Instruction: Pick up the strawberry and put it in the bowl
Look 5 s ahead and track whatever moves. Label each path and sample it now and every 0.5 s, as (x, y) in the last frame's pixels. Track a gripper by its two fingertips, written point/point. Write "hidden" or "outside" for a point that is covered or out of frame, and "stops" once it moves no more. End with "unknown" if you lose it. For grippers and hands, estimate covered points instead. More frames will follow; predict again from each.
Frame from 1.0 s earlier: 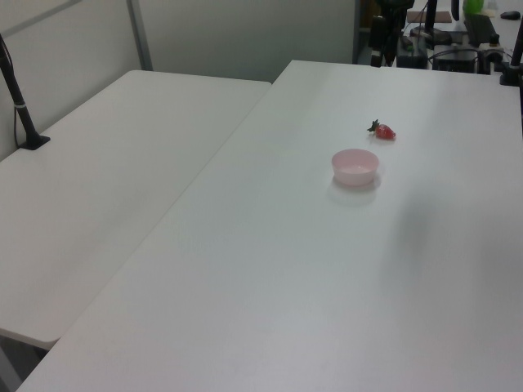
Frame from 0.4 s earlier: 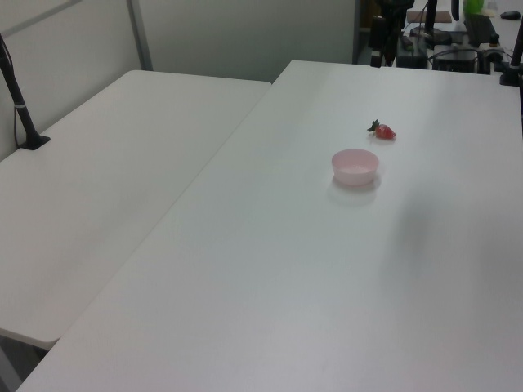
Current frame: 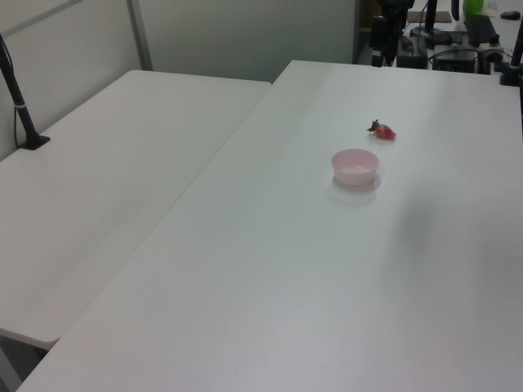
red strawberry: (383, 131) (383, 131) (383, 131) (383, 131) (381, 133) (372, 132) (351, 136) (348, 154) (360, 164) (356, 167) (358, 167)
gripper: (391, 53)/(377, 67) (403, 54)/(396, 69) (408, 75)/(396, 92) (396, 114)/(383, 131) (383, 132)/(375, 140) (375, 131)/(369, 137) (352, 136)/(345, 143) (348, 155)/(341, 162) (357, 141)/(341, 157) (388, 83)/(369, 100) (407, 57)/(388, 74)

